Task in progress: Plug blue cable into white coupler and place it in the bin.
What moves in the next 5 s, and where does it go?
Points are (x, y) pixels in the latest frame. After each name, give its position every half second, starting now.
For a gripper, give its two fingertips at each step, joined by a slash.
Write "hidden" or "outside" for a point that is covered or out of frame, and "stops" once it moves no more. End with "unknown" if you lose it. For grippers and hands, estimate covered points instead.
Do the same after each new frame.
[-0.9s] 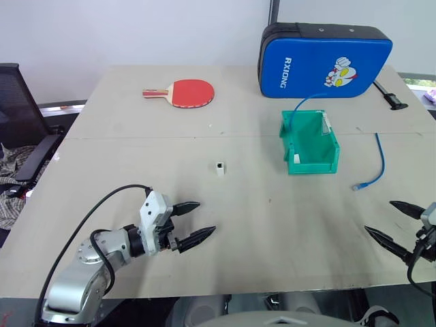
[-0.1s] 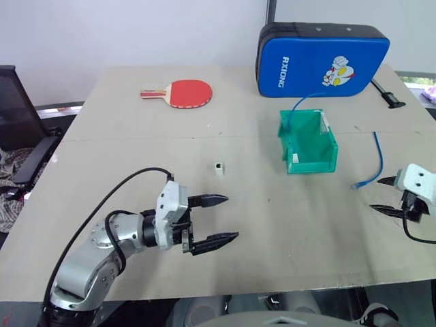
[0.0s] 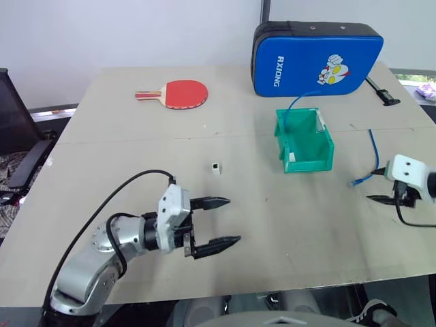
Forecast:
blue network cable: (375, 163) (375, 164) (329, 189) (313, 196) (306, 200) (307, 200) (306, 200) (304, 186) (305, 182) (305, 183) (310, 180)
left gripper: (230, 201)/(241, 237) (233, 198)/(247, 234) (227, 196)/(242, 228) (234, 194)/(246, 225) (243, 191)/(252, 220) (259, 189)/(265, 217) (267, 202)/(270, 211) (269, 196)/(270, 199) (272, 196)/(274, 197) (271, 198)/(272, 200) (237, 183)/(245, 189)
right gripper: (370, 172)/(366, 197) (353, 178)/(353, 185) (298, 201)/(298, 205) (303, 196)/(297, 211) (322, 193)/(310, 220) (334, 209)/(318, 236) (335, 211)/(318, 238) (310, 202)/(296, 217) (289, 192)/(283, 198) (282, 191)/(278, 195) (283, 190)/(280, 193)

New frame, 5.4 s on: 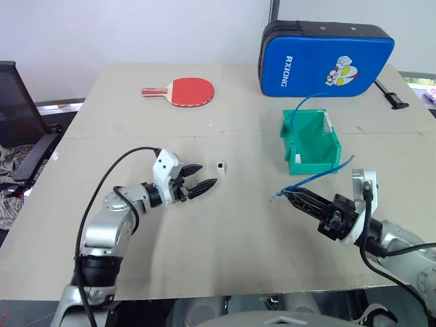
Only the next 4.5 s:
blue network cable: (315, 177) (319, 179) (312, 160) (297, 151) (286, 152) (276, 151) (279, 156) (344, 103) (319, 129) (325, 125)
white coupler: (221, 168) (219, 165) (246, 187) (261, 198) (262, 198) (261, 199) (260, 202) (297, 144) (309, 157) (315, 157)
left gripper: (203, 166)/(217, 178) (216, 162)/(222, 171) (247, 184)/(250, 194) (262, 195)/(264, 206) (262, 195)/(264, 205) (261, 196)/(263, 206) (259, 188)/(261, 210) (246, 171)/(257, 192) (238, 166)/(253, 186) (234, 167)/(249, 185)
right gripper: (285, 188)/(282, 191) (288, 190)/(285, 192) (278, 184)/(277, 188) (269, 185)/(269, 190) (266, 188)/(266, 194) (263, 189)/(264, 195) (264, 189)/(264, 196) (309, 130)/(306, 134) (315, 126)/(309, 131) (349, 123)/(331, 149)

